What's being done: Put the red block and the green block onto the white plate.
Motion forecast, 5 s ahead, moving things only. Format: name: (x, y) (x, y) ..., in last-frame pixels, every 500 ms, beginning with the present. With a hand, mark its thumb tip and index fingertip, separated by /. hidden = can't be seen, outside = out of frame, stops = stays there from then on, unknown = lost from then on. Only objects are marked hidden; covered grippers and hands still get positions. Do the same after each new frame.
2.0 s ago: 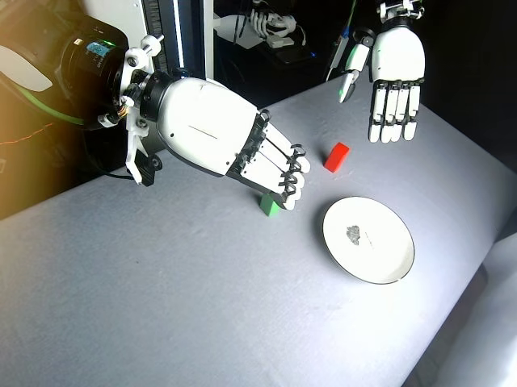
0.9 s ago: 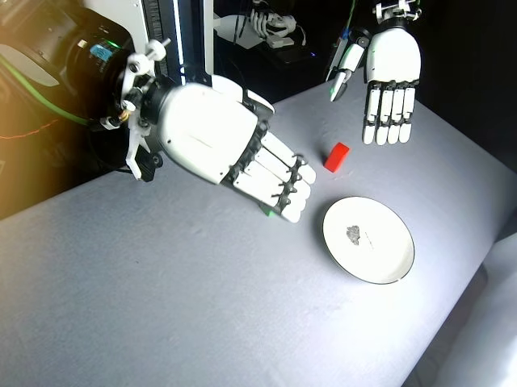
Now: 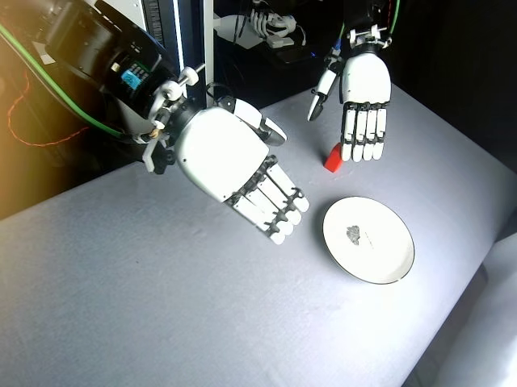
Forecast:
left robot hand: (284, 142)/(305, 209) (293, 142)/(318, 202) (295, 156)/(321, 212) (287, 165)/(316, 214) (281, 173)/(311, 218) (276, 177)/(305, 221) (270, 183)/(295, 220) (266, 189)/(288, 217) (270, 189)/(293, 216) (273, 188)/(298, 216) (275, 188)/(300, 214)
right robot hand: (310, 119)/(345, 159) (301, 130)/(334, 170) (309, 135)/(346, 175) (318, 139)/(347, 174) (324, 142)/(350, 174) (327, 146)/(352, 176) (329, 148)/(352, 177) (328, 148)/(352, 177) (328, 148)/(353, 178) stops

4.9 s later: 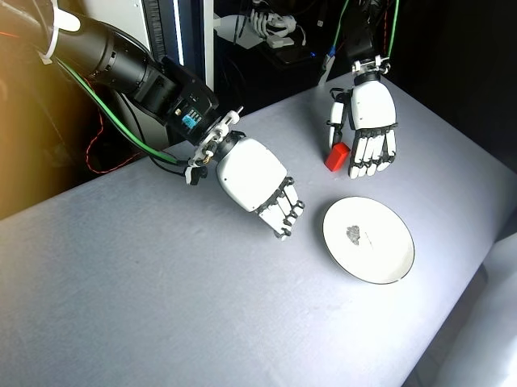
red block: (338, 156) (338, 156) (338, 156) (341, 155) (344, 154) (348, 152) (366, 159) (380, 172) hidden hidden hidden
left robot hand: (275, 188)/(300, 214) (275, 189)/(299, 215) (275, 189)/(298, 216) (277, 189)/(298, 213) (280, 188)/(299, 209) (284, 188)/(299, 206) (312, 176)/(327, 194) (355, 191)/(370, 209) (380, 202)/(395, 216) (372, 216)/(387, 233) (374, 217)/(391, 235)
right robot hand: (332, 148)/(353, 177) (333, 148)/(353, 177) (333, 148)/(352, 176) (338, 146)/(353, 172) (343, 145)/(354, 168) (349, 143)/(354, 163) (367, 149)/(373, 169) (378, 164)/(387, 185) (383, 177)/(395, 201) (385, 189)/(397, 211) (378, 190)/(403, 219)

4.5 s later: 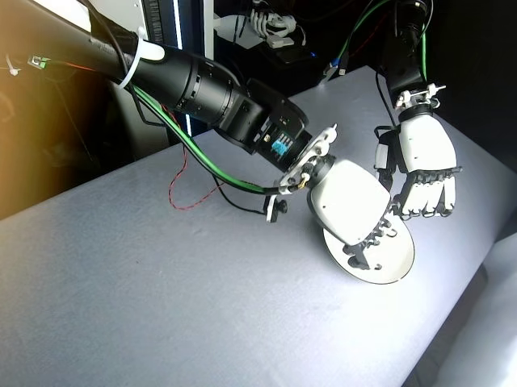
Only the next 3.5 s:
left robot hand: (372, 216)/(387, 233) (374, 217)/(391, 235) (376, 217)/(395, 238) (373, 213)/(394, 233) (355, 189)/(373, 203) (342, 174)/(365, 194) (339, 169)/(364, 189) (330, 175)/(354, 193)
right robot hand: (385, 189)/(397, 211) (378, 190)/(403, 219) (371, 191)/(409, 226) (362, 180)/(408, 221) (344, 129)/(375, 169) (325, 99)/(337, 137) (319, 100)/(332, 138) (320, 100)/(334, 137)

